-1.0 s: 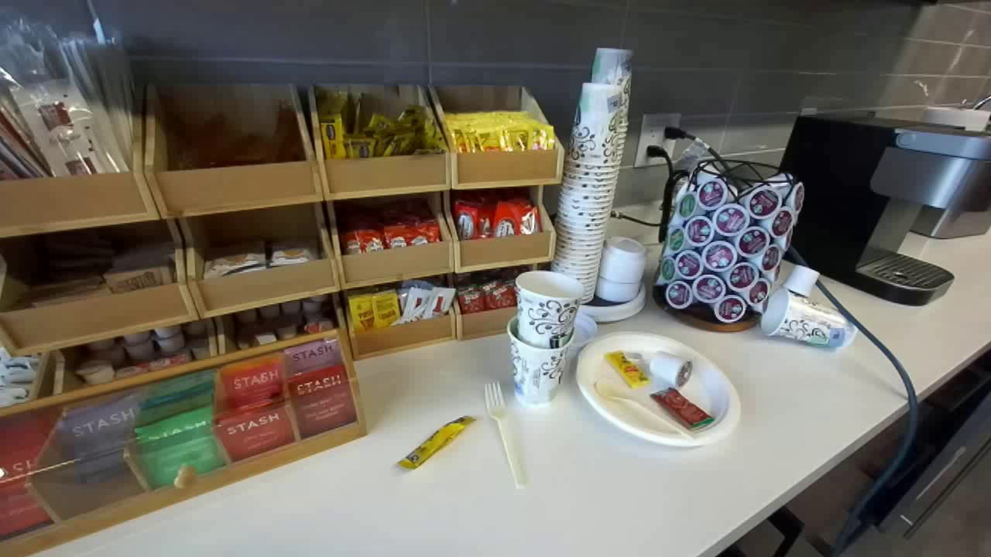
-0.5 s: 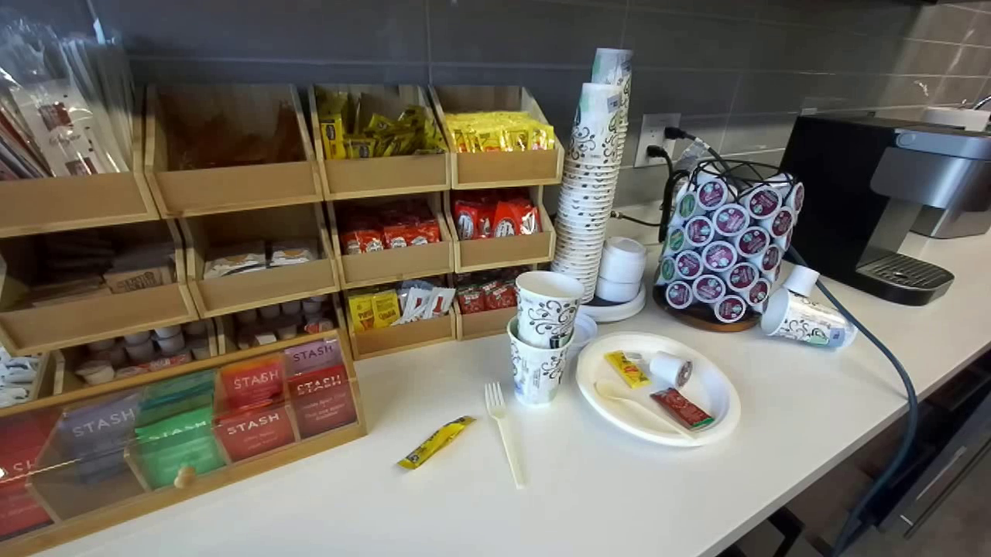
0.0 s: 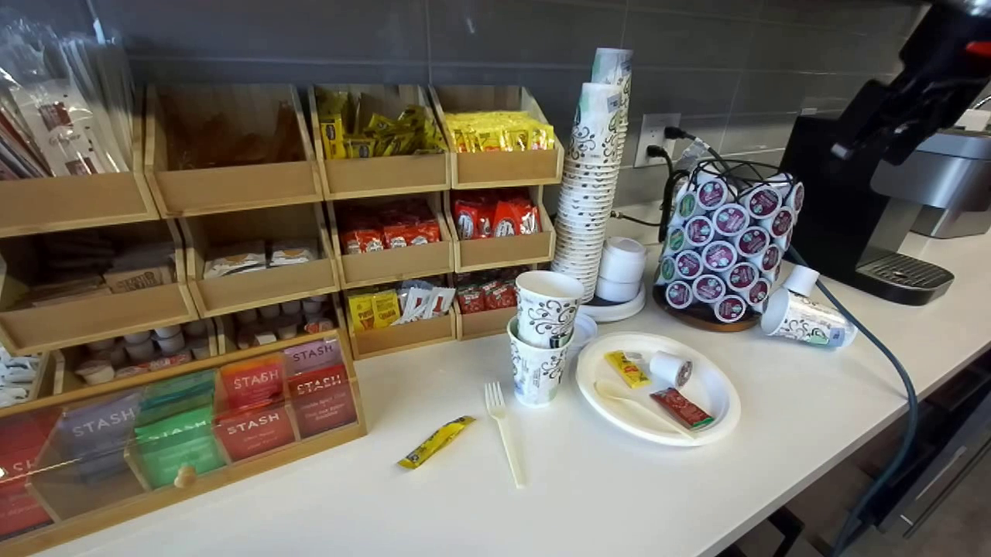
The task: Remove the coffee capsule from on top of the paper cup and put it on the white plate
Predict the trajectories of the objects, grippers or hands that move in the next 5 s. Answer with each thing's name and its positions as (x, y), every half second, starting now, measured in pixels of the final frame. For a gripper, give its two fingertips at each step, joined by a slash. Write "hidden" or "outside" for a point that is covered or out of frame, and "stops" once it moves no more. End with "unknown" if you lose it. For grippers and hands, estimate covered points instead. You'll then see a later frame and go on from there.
gripper: (890, 162)/(835, 175) (861, 193)/(807, 208) (876, 216)/(831, 233) (876, 231)/(840, 253) (857, 273)/(831, 288) (840, 264)/(815, 281) (833, 257)/(831, 285) (826, 255)/(836, 287) (834, 247)/(870, 279) (815, 236)/(855, 268) (808, 246)/(848, 277)

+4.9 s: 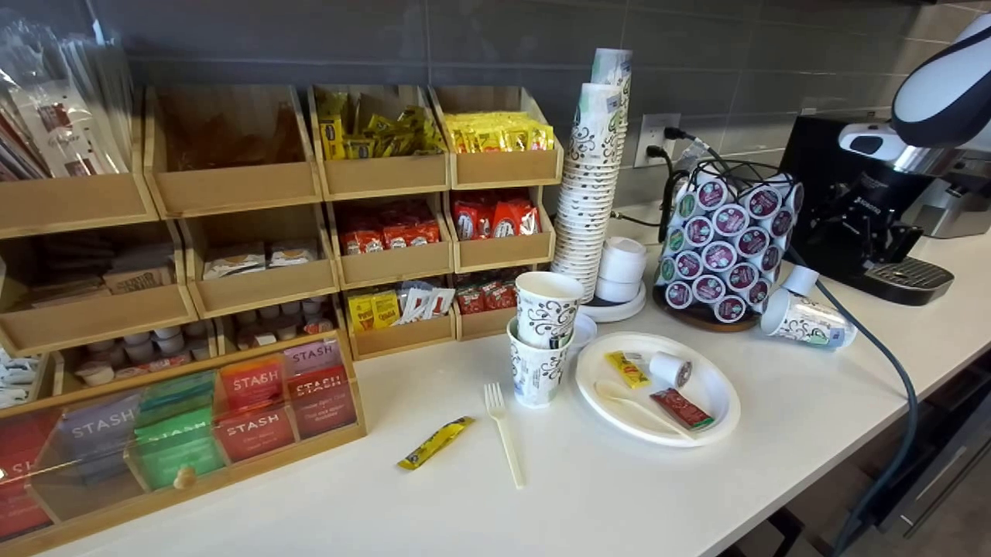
white coffee capsule: (801, 280) (801, 280) (802, 280) (801, 277) (826, 281) (806, 298) (761, 332) (739, 366) (711, 381) (700, 388) (700, 388)
gripper: (814, 244)/(854, 276) (792, 249)/(831, 280) (786, 267)/(820, 292) (795, 277)/(812, 289) (817, 272)/(839, 284) (802, 300)/(829, 316) (733, 323)/(758, 344) (726, 360)/(752, 381) (699, 372)/(724, 392) (685, 350)/(734, 388) (737, 345)/(803, 387)

